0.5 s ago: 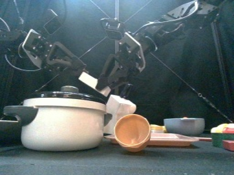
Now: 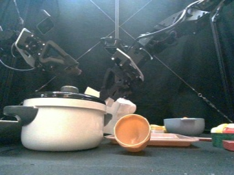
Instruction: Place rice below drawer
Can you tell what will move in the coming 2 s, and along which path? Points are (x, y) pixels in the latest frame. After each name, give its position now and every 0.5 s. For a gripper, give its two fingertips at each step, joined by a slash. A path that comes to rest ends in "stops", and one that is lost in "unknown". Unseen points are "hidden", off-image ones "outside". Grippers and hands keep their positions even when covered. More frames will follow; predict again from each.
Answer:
left gripper: (80, 71)/(78, 73) (75, 71)/(73, 73) stops
right gripper: (102, 102)/(106, 98) (96, 116)/(103, 115) (94, 122)/(102, 121) (93, 127)/(101, 126) (92, 130)/(101, 130)

